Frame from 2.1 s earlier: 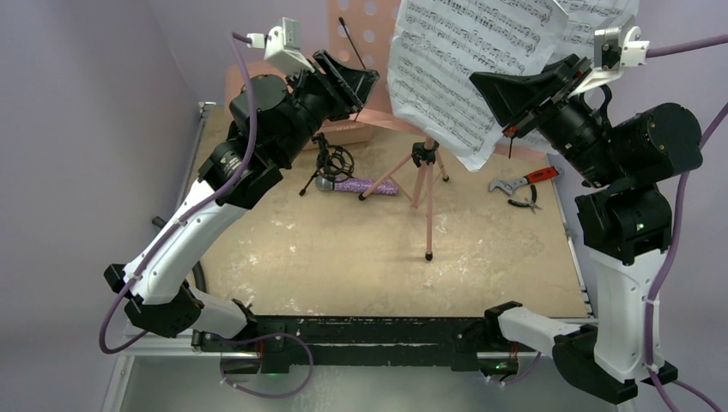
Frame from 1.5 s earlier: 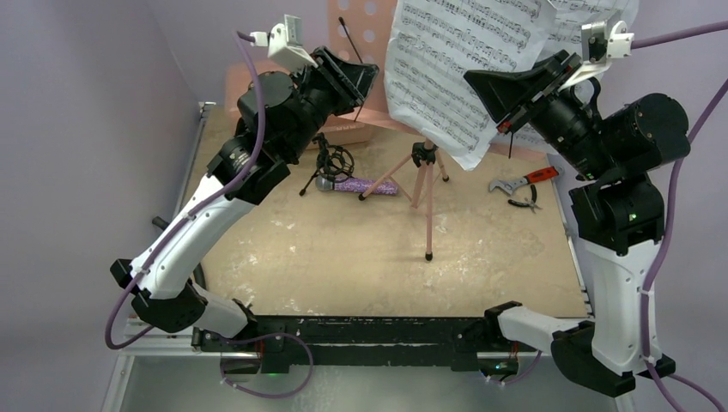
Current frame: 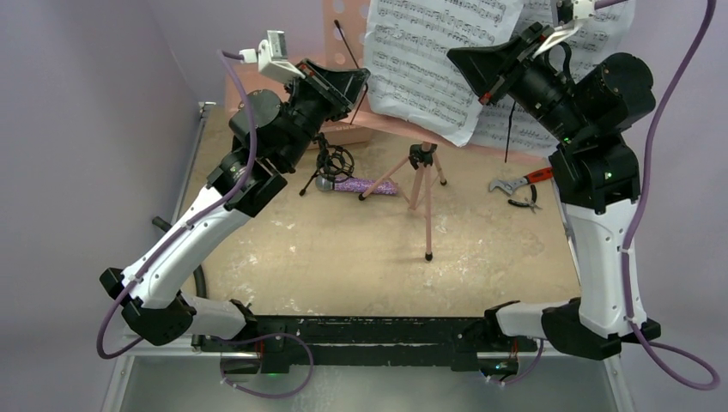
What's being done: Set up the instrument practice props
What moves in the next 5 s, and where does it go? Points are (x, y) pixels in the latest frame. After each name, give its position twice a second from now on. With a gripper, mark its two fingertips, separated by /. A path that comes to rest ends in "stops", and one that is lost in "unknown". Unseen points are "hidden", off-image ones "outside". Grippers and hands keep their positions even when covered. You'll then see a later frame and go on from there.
sheet music page: (437, 57) (426, 55) (416, 51) (413, 52) (407, 54) (399, 56) (386, 58) (376, 57) stops
left gripper: (367, 71)/(370, 75) (368, 68)/(371, 73) (376, 67)/(378, 72) (379, 67)/(382, 72) (381, 68)/(383, 72) (383, 68)/(385, 73) (382, 67)/(385, 72) (376, 60)/(379, 65) (372, 63)/(375, 68) (363, 64)/(368, 69) (357, 67)/(362, 71)
right gripper: (447, 53)/(450, 50) (439, 47)/(442, 44) (432, 40)/(435, 37) (429, 42)/(432, 38) (422, 44)/(426, 41) (412, 47)/(416, 44) (400, 51)/(403, 47) (404, 46)/(411, 42) (422, 37)/(432, 31) (429, 35)/(445, 23) (439, 51)/(460, 33)

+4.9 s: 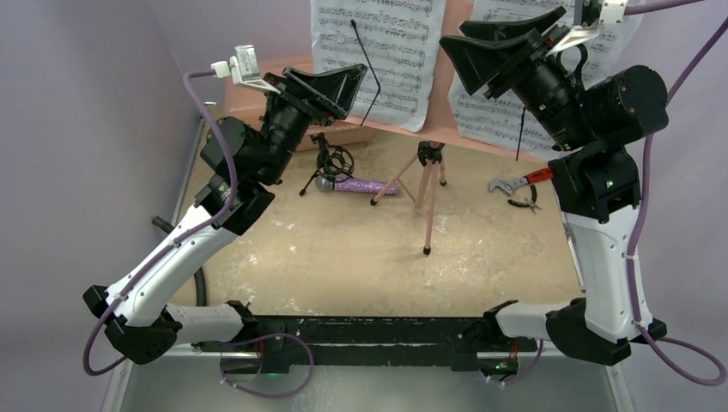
left gripper: (362, 65)/(366, 69) (345, 73)/(349, 77) (307, 108)/(314, 114) (249, 169)/(297, 173) (250, 182)/(292, 189) (280, 181)/(308, 199) (312, 180)/(332, 205) (321, 155)/(339, 181) (320, 145)/(338, 172) (325, 140)/(341, 164) (323, 138)/(338, 157)
right gripper: (440, 41)/(461, 25) (435, 79)/(457, 55) (425, 125)/(445, 88) (421, 194)/(433, 148) (417, 226)/(434, 193) (421, 240)/(444, 215) (420, 236)/(447, 218) (418, 231)/(446, 214) (416, 227)/(444, 212) stops

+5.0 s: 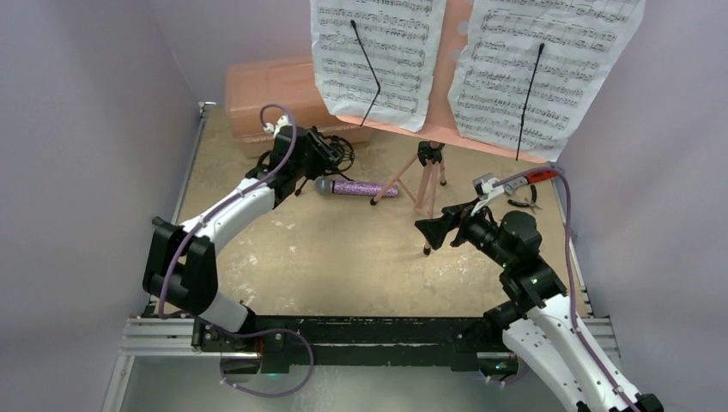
black tripod microphone mount: (328, 157) (304, 149) (280, 160) (293, 179) (314, 197) (331, 211) (346, 225) (361, 239) (365, 243) (365, 250) (365, 253)
left gripper: (323, 138)/(338, 157) (300, 133)/(314, 151) (274, 147)/(288, 167) (288, 169)/(298, 185) (309, 187)/(318, 199) (326, 198)/(333, 209) (341, 205)/(346, 216) (356, 213)/(359, 223) (365, 205)/(369, 216) (362, 216)/(365, 227) (360, 220)/(363, 231)

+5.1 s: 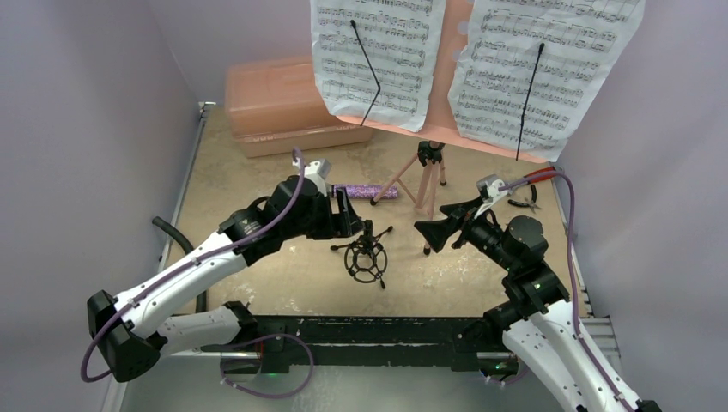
purple glitter microphone: (356, 191) (356, 191) (356, 191) (356, 191) (356, 191) (356, 191) (353, 188) (338, 181) (305, 161) (272, 165) (262, 172)
left gripper: (359, 220)/(363, 230) (314, 197)/(346, 228) (278, 199)/(319, 219) (294, 178)/(323, 203) (340, 183)/(325, 218) (349, 179)/(342, 206) (347, 179)/(345, 198) (331, 171)/(330, 192) (299, 153)/(296, 174) (270, 156)/(273, 178) (266, 162)/(272, 183)

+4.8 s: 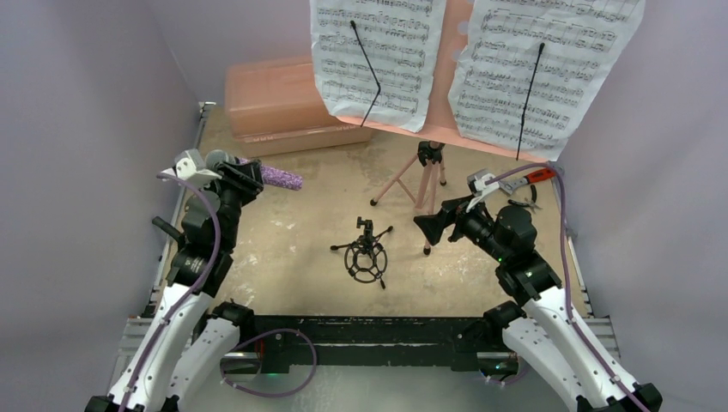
purple glitter microphone: (254, 172) (278, 171) (305, 183) (313, 195) (331, 187) (376, 210) (388, 241) (372, 253) (364, 258) stops
left gripper: (258, 162)/(263, 186) (283, 163)/(292, 178) (306, 174)/(318, 194) (316, 185)/(325, 209) (333, 177)/(341, 202) (376, 196)/(382, 227) (385, 221)/(389, 259) (374, 233)/(372, 268) (367, 239)/(363, 271) stops

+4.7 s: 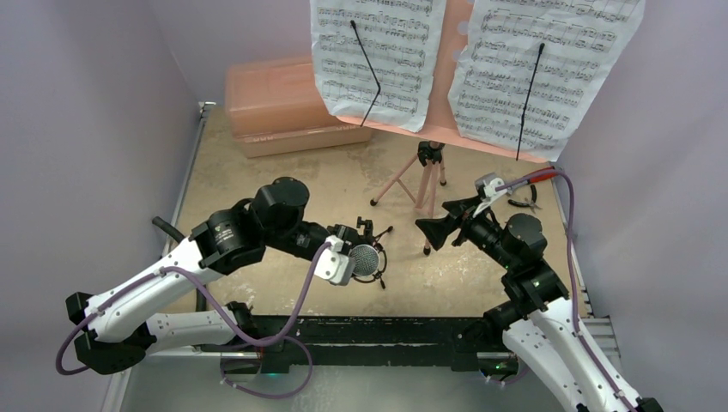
left gripper: (366, 241)/(363, 272) (364, 243)/(359, 273) (362, 244)/(358, 275) (364, 246)/(359, 277) (365, 248)/(359, 279) (364, 252)/(356, 282) (362, 256)/(352, 284) (361, 255)/(351, 283) (359, 250)/(348, 287) (357, 245)/(344, 291) (361, 242)/(350, 287)

